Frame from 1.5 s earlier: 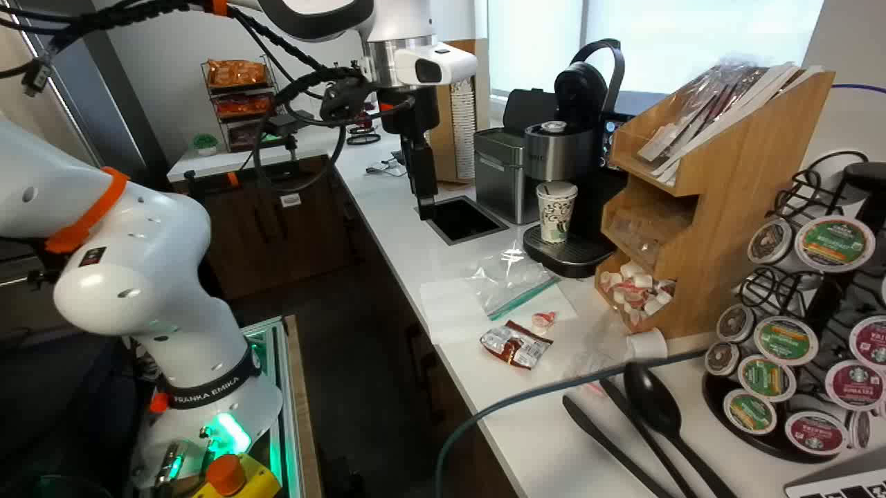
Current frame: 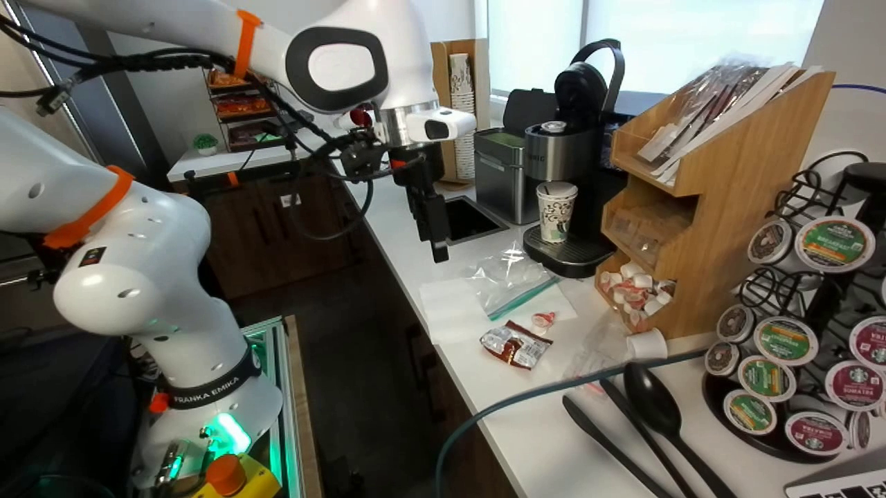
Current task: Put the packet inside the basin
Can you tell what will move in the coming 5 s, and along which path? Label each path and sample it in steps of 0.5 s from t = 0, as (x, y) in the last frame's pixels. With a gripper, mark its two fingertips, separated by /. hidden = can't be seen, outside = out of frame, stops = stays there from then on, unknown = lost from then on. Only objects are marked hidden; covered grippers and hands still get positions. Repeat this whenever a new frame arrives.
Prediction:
red and silver snack packet: (515, 344) (515, 344) (515, 344) (515, 344) (515, 344) (516, 344) (519, 346) (526, 347) (522, 340) (508, 253) (470, 175)
small creamer cup: (543, 322) (543, 322) (543, 322) (543, 322) (543, 322) (543, 322) (543, 322) (544, 321) (545, 318) (541, 293) (540, 295)
gripper: (442, 261)/(427, 242) (446, 306)/(425, 286) (482, 298)/(450, 287) (499, 314)/(463, 304) (504, 333)/(467, 323) (508, 338)/(475, 328) (510, 348)/(482, 338) (501, 349)/(494, 346) (493, 341)/(493, 341) (486, 251)/(486, 251) (445, 173)/(445, 173)

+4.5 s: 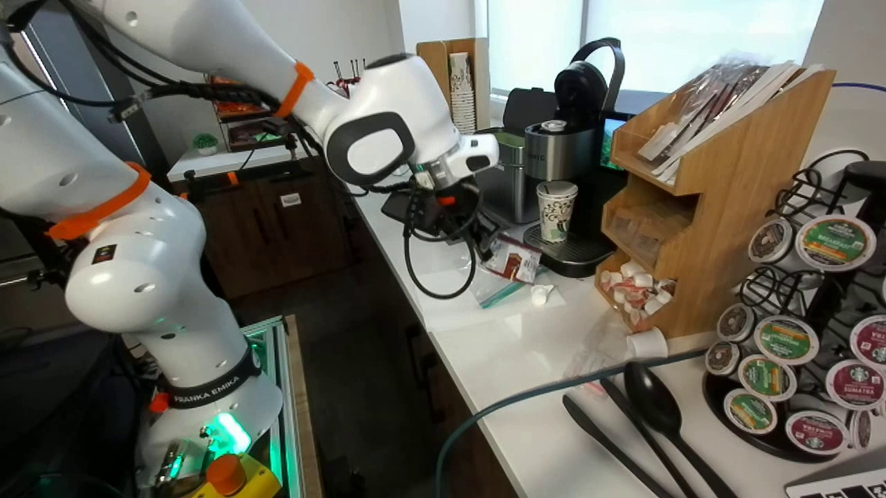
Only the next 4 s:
red and silver snack packet: (511, 259) (471, 176) (458, 158) (453, 168) (458, 185) (460, 201) (457, 216) (455, 224) hidden
gripper: (486, 259)/(486, 259) (447, 177)/(447, 177) (438, 160)/(438, 160) (425, 169)/(424, 169) (440, 192)/(440, 192) (452, 194)/(452, 194) (451, 197)/(451, 197) (450, 197)/(444, 195) (456, 190)/(433, 183)

